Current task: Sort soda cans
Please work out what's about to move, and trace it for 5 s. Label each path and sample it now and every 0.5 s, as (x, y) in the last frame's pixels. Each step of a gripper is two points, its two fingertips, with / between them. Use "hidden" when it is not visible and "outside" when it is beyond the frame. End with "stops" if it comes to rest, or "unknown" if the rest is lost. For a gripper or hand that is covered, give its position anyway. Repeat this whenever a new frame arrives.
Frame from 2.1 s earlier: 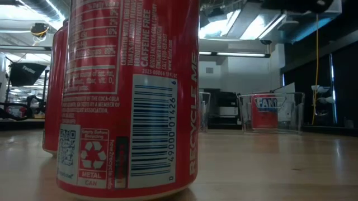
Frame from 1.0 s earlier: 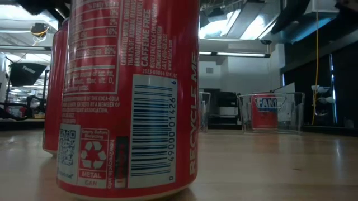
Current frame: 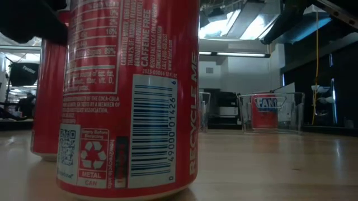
red Fanta can: (70, 87) (81, 78) (81, 44) hidden (198, 24) (247, 70) (260, 102) (260, 102) (260, 102) (259, 102) (261, 93)
left gripper: (81, 45)/(73, 47) (93, 42)/(78, 47) (95, 8)/(78, 14) outside outside (262, 42)/(235, 55) (277, 73)/(249, 81) (255, 32)/(241, 52) outside outside outside
right gripper: (261, 42)/(330, 36) (261, 42)/(330, 36) (261, 40)/(329, 34) (262, 31)/(328, 24) (272, 37)/(324, 27) (281, 68)/(296, 68) (278, 70)/(296, 70) outside outside (230, 74)/(282, 76) (234, 73)/(281, 76)

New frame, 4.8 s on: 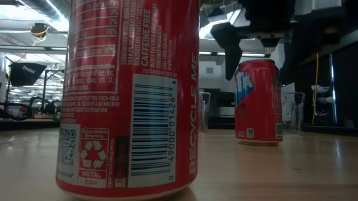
red Fanta can: (258, 103) (266, 79) (274, 56) (271, 66) (261, 94) (257, 107) (256, 111) stops
left gripper: outside outside outside outside outside outside outside outside (106, 17)/(89, 31) (117, 50)/(101, 61) (140, 67)/(123, 78)
right gripper: (228, 80)/(280, 82) (243, 62)/(283, 66) (258, 44)/(286, 50) (258, 56)/(278, 63) (248, 85)/(264, 91) (244, 94)/(261, 100) (243, 80)/(264, 86) (232, 42)/(260, 53) (222, 9)/(260, 39) (196, 32)/(220, 68) (173, 39)/(187, 51)

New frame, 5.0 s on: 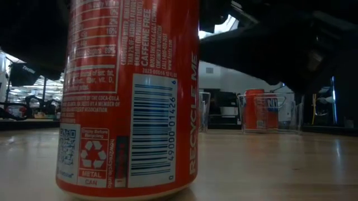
red Fanta can: hidden hidden (199, 98) (200, 98) (199, 98) (223, 78) (259, 45) (277, 50) (278, 67) (278, 95) (282, 110)
left gripper: (140, 67)/(123, 78) (154, 70)/(137, 80) (162, 73)/(145, 81) (149, 79)/(135, 87) (144, 81)/(130, 89) (143, 81)/(129, 89) stops
right gripper: (173, 39)/(187, 51) (179, 50)/(198, 60) (185, 45)/(208, 50) (182, 56)/(212, 59) (182, 77)/(212, 81) (199, 58)/(235, 68) (239, 28)/(267, 38) (260, 38)/(278, 46) (263, 57)/(276, 64) (264, 84)/(275, 92) (269, 98)/(280, 106)

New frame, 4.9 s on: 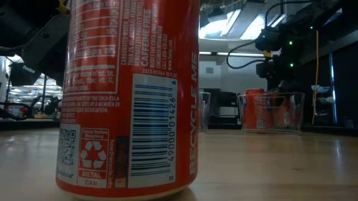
red Fanta can: (130, 89) (130, 89) (130, 89) (130, 89) (130, 89) (130, 89) (130, 89) (131, 89) (134, 89) (143, 87) (153, 85)
left gripper: (140, 81)/(126, 89) (140, 81)/(126, 89) (136, 84)/(122, 92) (132, 87)/(118, 95) (127, 79)/(113, 89) (116, 29)/(102, 42) outside outside (118, 8)/(101, 22) (136, 4)/(115, 18) (151, 1)/(126, 10)
right gripper: (268, 98)/(279, 106) (270, 99)/(284, 107) (257, 80)/(270, 90) (243, 62)/(256, 73) (234, 45)/(249, 59) (243, 34)/(274, 59) (258, 14)/(307, 36) (272, 3)/(333, 20) outside outside outside

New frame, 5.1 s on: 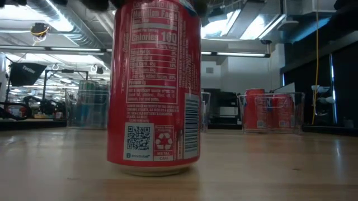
red Fanta can: (156, 85) (156, 85) (166, 85) (177, 86) (184, 87) (177, 85) (184, 85) (200, 73) (225, 52) (267, 42) (276, 61)
left gripper: (154, 0)/(129, 8) outside outside outside (156, 74)/(152, 94) (158, 76)/(153, 94) (161, 75)/(154, 94) (158, 76)/(157, 94) (152, 83)/(154, 95) (148, 94)/(146, 99) (144, 94)/(140, 98)
right gripper: outside outside outside outside (158, 29)/(204, 42) (152, 36)/(189, 47) (157, 45)/(196, 59) (166, 50)/(222, 62) (193, 35)/(244, 44) (248, 31)/(275, 46) (261, 53)/(278, 67)

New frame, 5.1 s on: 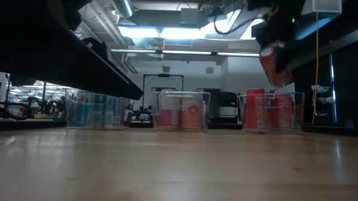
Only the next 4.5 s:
red Fanta can: (276, 66) (277, 98) (283, 108) (282, 107) (282, 109) (282, 111) stops
left gripper: (143, 93)/(139, 98) (143, 93)/(139, 97) (145, 90)/(142, 94) (145, 89)/(142, 94) (147, 78)/(141, 75) (149, 67)/(140, 56) (151, 55)/(141, 41) (156, 42)/(150, 44) (133, 42)/(129, 46) (124, 29)/(121, 33)
right gripper: (261, 59)/(277, 72) (264, 87)/(278, 100) (269, 98)/(283, 111) (270, 94)/(288, 106) (266, 80)/(282, 90) (262, 67)/(277, 74) (257, 51)/(271, 58) (247, 29)/(261, 42) (257, 27)/(271, 39) (277, 24)/(277, 32)

